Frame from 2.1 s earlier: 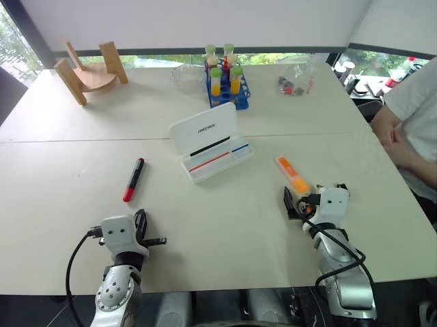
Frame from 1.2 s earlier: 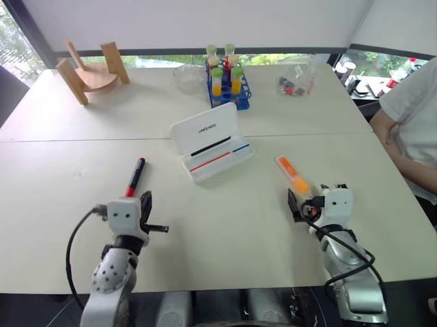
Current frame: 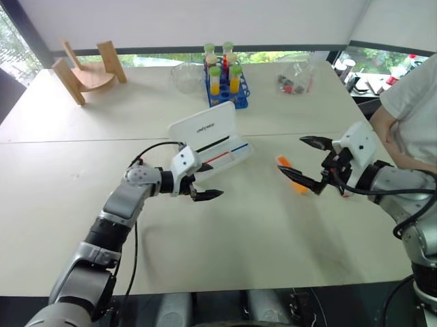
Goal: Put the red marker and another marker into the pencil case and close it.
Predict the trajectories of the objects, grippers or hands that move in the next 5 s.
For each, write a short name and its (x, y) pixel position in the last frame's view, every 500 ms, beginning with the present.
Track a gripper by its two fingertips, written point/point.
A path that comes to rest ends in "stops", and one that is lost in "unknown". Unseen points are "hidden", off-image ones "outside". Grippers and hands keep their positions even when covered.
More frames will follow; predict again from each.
translucent white pencil case: (212, 143) (212, 148) (214, 170) (211, 183) (214, 185) stops
black marker with red cap: (134, 180) (134, 180) (134, 180) (134, 180) (134, 180) (134, 180) (134, 180) (169, 180) (200, 182) (209, 188) (209, 188)
left gripper: (214, 168)/(224, 192) (212, 177)/(219, 189) (202, 202)/(205, 207) (194, 210)/(197, 220) (173, 186)/(181, 216) (105, 156)/(131, 169) (128, 172)/(141, 172) (170, 175)/(177, 179) (206, 176)/(206, 187) (213, 167)/(207, 199) (168, 174)/(168, 213)
right gripper: (299, 138)/(277, 166) (302, 134)/(278, 161) (303, 131)/(279, 157) (300, 128)/(277, 155) (296, 131)/(275, 159) (291, 134)/(272, 161) (292, 136)/(274, 163) (292, 159)/(283, 194) (293, 176)/(290, 217) (295, 175)/(287, 211) (296, 160)/(279, 177)

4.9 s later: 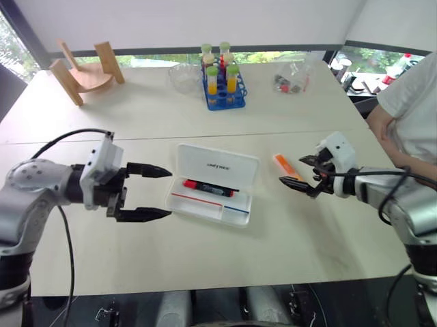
orange highlighter: (292, 175) (292, 174) (260, 205) (206, 206) (195, 204) stops
small black eraser: hidden (343, 189) hidden (343, 189) (343, 189) (343, 189) (339, 189) (330, 187) (322, 186) (240, 206) (233, 213)
left gripper: (173, 174)/(172, 213) (150, 172)/(154, 215) (150, 168)/(147, 211) (154, 172)/(147, 217) (156, 178)/(151, 223) (163, 180)/(159, 226) (174, 185)/(170, 231) (176, 183)/(172, 228) (178, 181)/(175, 226) (178, 180)/(175, 224) (178, 186)/(175, 232)
right gripper: (298, 159)/(279, 178) (289, 164)/(281, 171) (251, 193)/(249, 210) (199, 198)/(195, 211) (189, 191)/(185, 212) (241, 175)/(230, 200) (320, 161)/(301, 177) (318, 171)/(307, 181) (316, 181)/(313, 185) (234, 204)/(233, 210) (228, 202)/(227, 216)

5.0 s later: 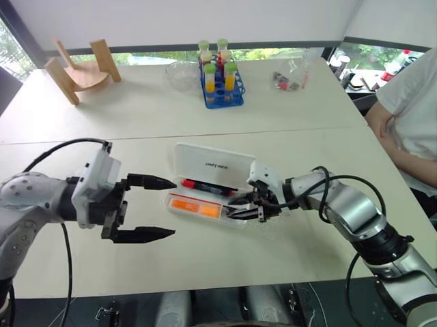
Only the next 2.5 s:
translucent white pencil case: (214, 185) (214, 185) (214, 185) (214, 185) (217, 187) (212, 197)
left gripper: (178, 186)/(175, 232) (165, 176)/(169, 214) (147, 168)/(155, 197) (148, 163)/(150, 169) (179, 142)/(180, 144) (187, 161)/(188, 163)
right gripper: (228, 202)/(227, 216) (243, 176)/(239, 203) (272, 164)/(268, 198) (283, 162)/(276, 195) (288, 159)/(279, 193) (293, 161)/(282, 194)

